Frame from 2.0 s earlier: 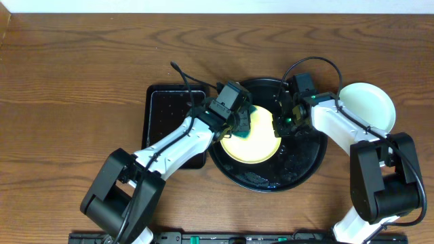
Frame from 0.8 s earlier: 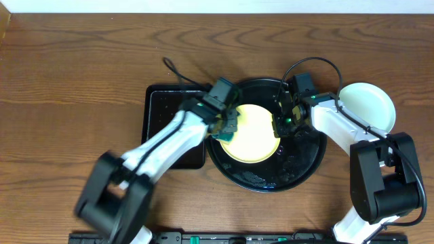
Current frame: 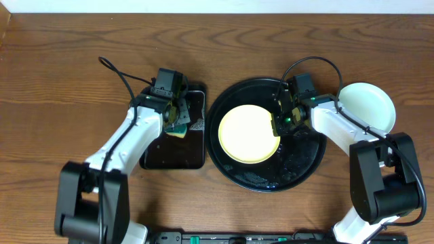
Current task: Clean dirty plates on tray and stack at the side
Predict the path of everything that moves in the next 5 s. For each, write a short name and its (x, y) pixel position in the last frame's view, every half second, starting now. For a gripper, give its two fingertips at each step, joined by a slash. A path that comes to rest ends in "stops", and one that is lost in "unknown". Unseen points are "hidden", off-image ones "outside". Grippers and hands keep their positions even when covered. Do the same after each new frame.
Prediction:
green and yellow sponge: (177, 122) (174, 125) (172, 134) (167, 135) (162, 135) (161, 137) (160, 139) stops
yellow plate: (249, 134) (249, 134) (249, 134) (249, 134) (249, 134) (249, 134) (249, 134) (258, 129) (273, 115) (271, 102) (280, 82)
black rectangular tray: (173, 126) (173, 126) (170, 135) (168, 138) stops
robot's left gripper: (175, 116)/(177, 116) (161, 127)/(179, 123) (159, 138)/(178, 134) (166, 136)/(168, 136) (148, 144)/(169, 138) (151, 145)/(170, 140) (159, 146)/(162, 145) (149, 145)/(169, 139) (151, 144)/(171, 138) stops
robot's right gripper: (275, 128)/(275, 128) (275, 129)/(275, 129) (276, 129)/(276, 129) (276, 129)/(276, 129) (276, 129)/(276, 129) (276, 129)/(276, 129) (276, 129)/(276, 129) (288, 121)/(288, 121) (302, 106)/(302, 106) (295, 94)/(295, 94) (300, 84)/(300, 84)

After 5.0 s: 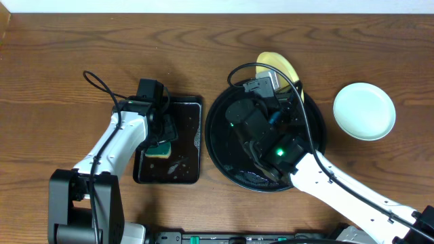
green and yellow sponge: (159, 141) (159, 141) (159, 140) (159, 140) (159, 139) (160, 135) (161, 131) (163, 127) stops
black rectangular tray: (167, 139) (167, 139) (167, 139) (167, 138) (167, 138) (170, 135) (172, 131) (174, 128) stops
robot's left gripper: (151, 142)/(172, 135) (151, 141)/(172, 135) (163, 120)/(183, 116) (168, 111)/(186, 108) (171, 105)/(188, 102) (176, 95)/(194, 92) (187, 95)/(205, 93) (187, 95)/(204, 94) (169, 105)/(188, 102) (165, 123)/(184, 119) (165, 123)/(184, 120)
robot's right gripper: (300, 84)/(300, 84) (305, 84)/(305, 84) (301, 84)/(301, 84) (314, 85)/(314, 85) (312, 88)/(312, 88) (312, 89)/(312, 89) (312, 89)/(312, 89) (312, 88)/(312, 88) (305, 74)/(305, 74) (305, 70)/(305, 70) (301, 69)/(301, 69)

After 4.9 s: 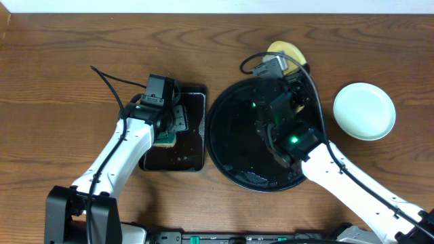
yellow plate: (288, 77) (283, 80) (284, 67) (282, 60) (315, 77) (333, 87) (351, 98) (365, 107) stops
robot's left gripper: (165, 123)/(184, 120) (165, 123)/(184, 120) (165, 123)/(184, 120) (165, 124)/(184, 120) (165, 124)/(184, 120) (165, 124)/(184, 120) (165, 124)/(184, 120) (160, 124)/(182, 121) (141, 133)/(167, 126) (134, 150)/(166, 149) (133, 158)/(165, 157)
robot's right gripper: (305, 68)/(305, 68) (293, 66)/(293, 66) (294, 55)/(294, 55) (302, 57)/(302, 57) (352, 78)/(352, 78) (398, 119)/(398, 119) (383, 119)/(394, 138) (360, 90)/(385, 112) (304, 114)/(337, 115) (316, 128)/(353, 127) (313, 161)/(349, 161)

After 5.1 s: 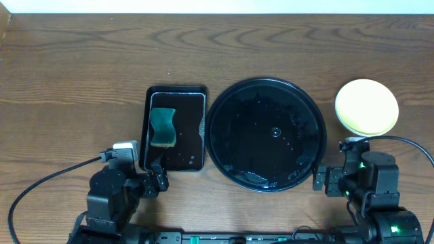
robot's left gripper: (133, 158)/(165, 157) (133, 158)/(165, 157) (133, 158)/(165, 157) (133, 158)/(165, 157) (133, 158)/(165, 157) (133, 158)/(165, 157) (133, 157)/(165, 157) (128, 135)/(161, 138) stops
robot's right gripper: (313, 165)/(349, 165) (314, 169)/(350, 169) (319, 146)/(357, 145) (315, 141)/(353, 137) stops

